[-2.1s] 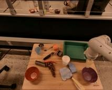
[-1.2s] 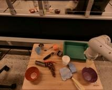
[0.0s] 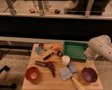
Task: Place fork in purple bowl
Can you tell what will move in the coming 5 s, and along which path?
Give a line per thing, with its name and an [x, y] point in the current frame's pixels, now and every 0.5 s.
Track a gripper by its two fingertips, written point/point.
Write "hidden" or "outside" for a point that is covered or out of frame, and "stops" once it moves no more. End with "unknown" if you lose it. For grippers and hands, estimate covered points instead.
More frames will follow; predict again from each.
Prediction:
robot's right gripper: [87, 66]/[84, 53] [87, 66]/[84, 53] [87, 66]/[84, 53] [87, 66]/[84, 53] [87, 66]/[84, 53] [87, 66]/[84, 53] [83, 66]/[80, 53] [80, 65]/[78, 52] [76, 64]/[74, 51] [70, 62]/[68, 50] [65, 60]/[63, 48]

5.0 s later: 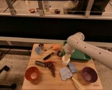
robot's right gripper: [65, 60]/[63, 48] [61, 57]/[58, 46] [58, 54]/[55, 44] [55, 53]/[52, 42] [53, 51]/[50, 41] [50, 50]/[47, 40] [48, 48]/[45, 39] [48, 48]/[45, 39] [49, 48]/[46, 40] [48, 49]/[45, 40] [48, 50]/[45, 41]

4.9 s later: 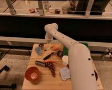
robot's right gripper: [48, 49]/[45, 41] [48, 50]/[45, 42] [48, 51]/[46, 43] [48, 52]/[46, 44] [48, 52]/[47, 45] [48, 53]/[46, 45] [48, 53]/[46, 46] [48, 53]/[47, 46] [48, 52]/[47, 47] [48, 51]/[47, 48] [48, 51]/[47, 48]

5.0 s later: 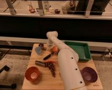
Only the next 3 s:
metal fork: [50, 50] [50, 50] [50, 50] [49, 49] [48, 46] [49, 45] [49, 45]
orange ball: [55, 49] [55, 49] [55, 49] [56, 49] [55, 48] [55, 47] [55, 46]
robot's right gripper: [48, 51]/[47, 48] [48, 50]/[47, 49] [47, 50]/[47, 49] [46, 49]/[46, 47] [46, 47]/[46, 45] [46, 45]/[45, 44] [46, 46]/[46, 44]

